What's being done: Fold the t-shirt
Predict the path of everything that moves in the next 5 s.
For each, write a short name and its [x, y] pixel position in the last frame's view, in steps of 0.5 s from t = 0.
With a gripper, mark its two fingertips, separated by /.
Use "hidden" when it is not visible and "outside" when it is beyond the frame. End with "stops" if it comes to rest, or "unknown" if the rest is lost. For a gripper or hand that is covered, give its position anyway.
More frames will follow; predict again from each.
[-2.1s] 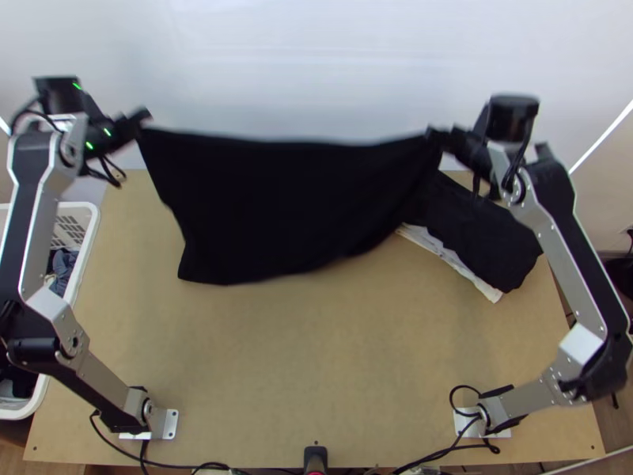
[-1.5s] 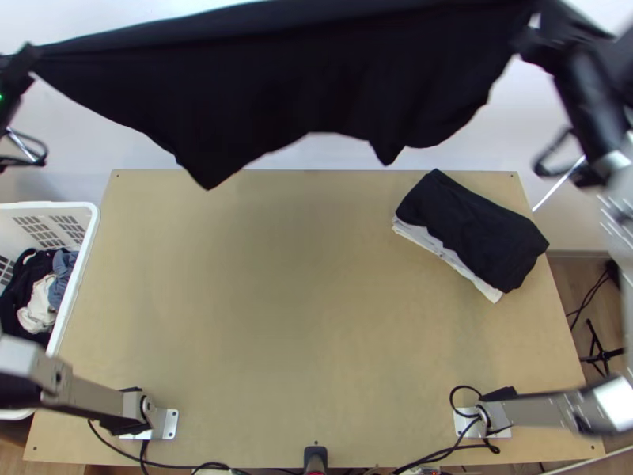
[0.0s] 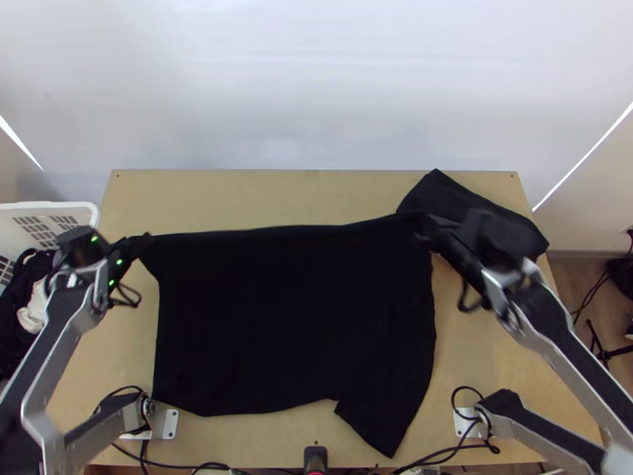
black t-shirt: [297, 322] [287, 282] [284, 274] [282, 270] stops
robot's left gripper: [133, 240]/[133, 240] [145, 202]/[145, 202] [150, 197]/[150, 197] [137, 194]/[153, 184] [111, 207]/[134, 202] [104, 276]/[123, 283] [127, 322]/[140, 330] [142, 341]/[156, 352] [147, 341]/[162, 353] [147, 332]/[162, 343] [157, 329]/[157, 329]
robot's right gripper: [421, 213]/[421, 213] [403, 181]/[403, 181] [400, 179]/[400, 179] [396, 169]/[407, 175] [415, 177]/[436, 187] [417, 200]/[439, 207] [410, 215]/[432, 221] [404, 227]/[424, 233] [402, 227]/[422, 233] [401, 232]/[420, 237] [404, 243]/[423, 249]

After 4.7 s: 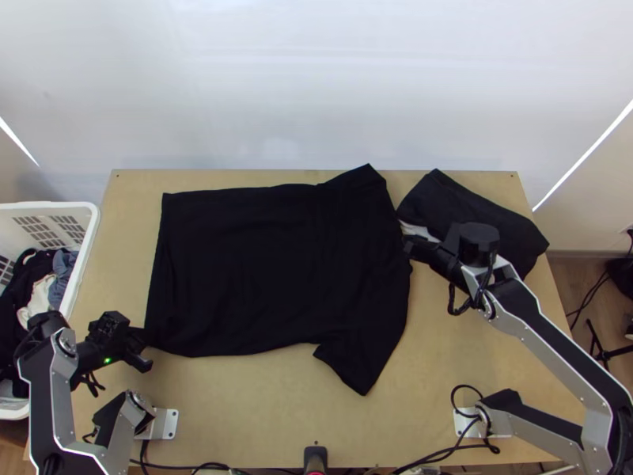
black t-shirt: [282, 269] [282, 269] [282, 269] [282, 269] [283, 267] [284, 266] [284, 265] [284, 265] [278, 252] [274, 224] [302, 183]
robot's left gripper: [156, 333]/[158, 334] [151, 325]/[158, 330] [145, 321]/[160, 334] [157, 328]/[157, 328] [148, 313]/[148, 313] [147, 310]/[147, 310] [145, 309]/[145, 309] [144, 309]/[144, 309] [140, 303]/[140, 303] [120, 245]/[120, 245] [53, 151]/[53, 151]
robot's right gripper: [401, 236]/[420, 242] [406, 246]/[425, 252] [407, 247]/[426, 254] [409, 247]/[427, 253] [387, 300]/[404, 308] [390, 319]/[406, 327] [395, 321]/[411, 328] [394, 321]/[407, 327] [395, 297]/[396, 297] [416, 189]/[416, 189] [496, 93]/[496, 93]

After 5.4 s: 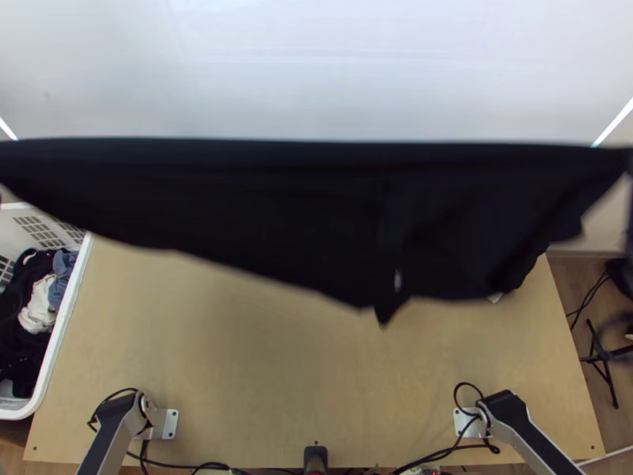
black t-shirt: [341, 210] [330, 258] [318, 306] [305, 321] [288, 287] [286, 277] [286, 284] [285, 289] stops
robot's left gripper: outside [54, 233]/[54, 233] [148, 261]/[148, 261] [153, 213]/[153, 213] [153, 198]/[153, 198] [153, 202]/[153, 202] [158, 216]/[158, 216] [151, 232]/[151, 232] [152, 244]/[152, 244] [147, 255]/[159, 252] [117, 242]/[149, 233]
robot's right gripper: outside [568, 228]/[568, 228] [429, 232]/[429, 232] [392, 208]/[392, 208] [391, 186]/[391, 186] [400, 183]/[400, 184] [404, 202]/[405, 202] [400, 221]/[400, 221] [398, 237]/[398, 237] [398, 246]/[402, 247] [410, 262]/[436, 269]

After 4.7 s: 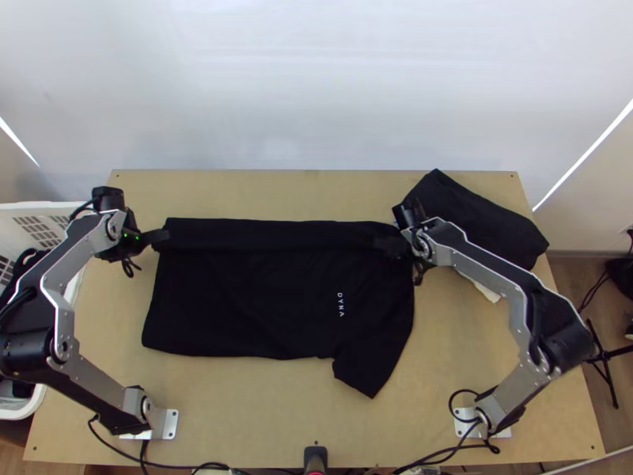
black t-shirt: [285, 293] [285, 293] [285, 293] [285, 293] [285, 293] [285, 293] [286, 292] [288, 289] [290, 287] [289, 275] [289, 262]
robot's left gripper: [133, 253]/[161, 246] [113, 242]/[146, 232] [105, 242]/[139, 230] [99, 245]/[133, 231] [96, 244]/[131, 231] [90, 290]/[127, 290] [120, 331]/[149, 347] [150, 336]/[157, 340] [149, 314]/[149, 314] [148, 299]/[148, 299] [153, 275]/[153, 275]
robot's right gripper: [394, 250]/[413, 254] [417, 296]/[446, 302] [405, 339]/[441, 343] [399, 337]/[423, 341] [392, 344]/[409, 346] [397, 345]/[398, 345] [397, 341]/[398, 341] [396, 335]/[396, 335] [401, 324]/[401, 324] [408, 299]/[408, 299] [410, 272]/[410, 272]

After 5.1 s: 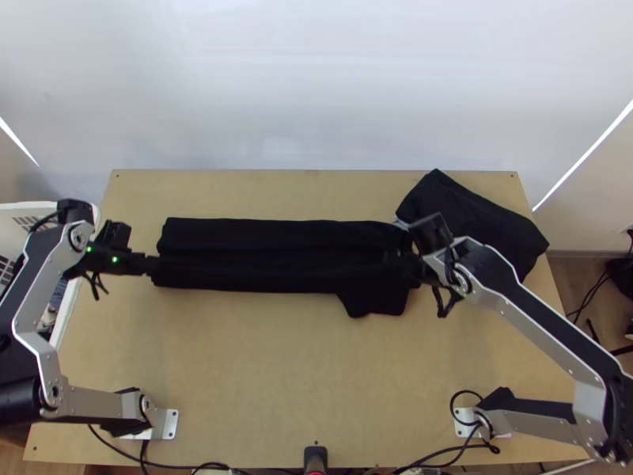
black t-shirt: [289, 259] [289, 254] [287, 248] [287, 247] [287, 247] [287, 247] [281, 247] [270, 247] [260, 247] [262, 245] [265, 242]
robot's left gripper: [154, 268]/[154, 268] [161, 244]/[161, 244] [160, 236]/[160, 236] [154, 232]/[170, 230] [137, 230]/[163, 224] [152, 244]/[170, 237] [157, 246]/[173, 240] [185, 249]/[201, 243] [163, 242]/[164, 242] [129, 233]/[131, 232] [214, 216]/[216, 216]
robot's right gripper: [409, 266]/[409, 266] [402, 243]/[402, 243] [398, 222]/[399, 223] [388, 208]/[413, 215] [395, 192]/[434, 203] [396, 204]/[434, 217] [394, 207]/[431, 220] [395, 204]/[432, 218] [408, 198]/[444, 214] [416, 201]/[451, 219] [428, 201]/[463, 220]

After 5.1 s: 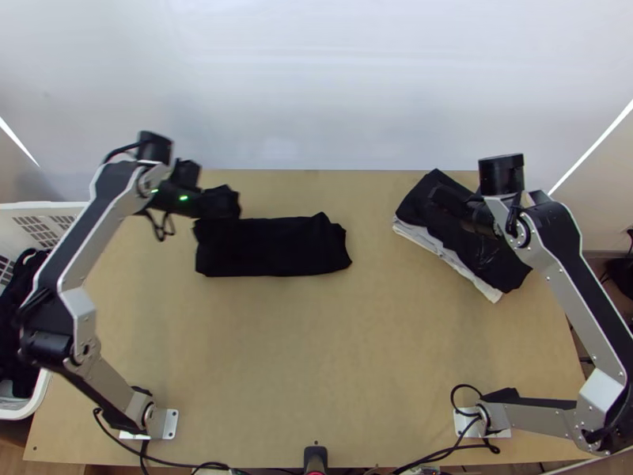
black t-shirt: [265, 241] [281, 242] [289, 243] [295, 245] [298, 245] [297, 245] [296, 245] [286, 245] [338, 216] [406, 178] [460, 148]
robot's left gripper: [230, 215]/[232, 215] [286, 218]/[288, 218] [318, 230]/[321, 231] [316, 209]/[343, 214] [256, 176]/[284, 173] [218, 170]/[245, 163] [214, 167]/[243, 160] [205, 166]/[233, 158] [200, 166]/[228, 158] [205, 167]/[233, 159] [207, 166]/[235, 158]
robot's right gripper: [431, 200]/[466, 220] [440, 203]/[474, 224] [443, 209]/[476, 230] [424, 222]/[456, 240] [344, 228]/[371, 244] [341, 234]/[365, 244] [331, 245]/[356, 252] [301, 248]/[317, 251] [327, 204]/[331, 205] [400, 143]/[401, 146] [469, 132]/[469, 136]

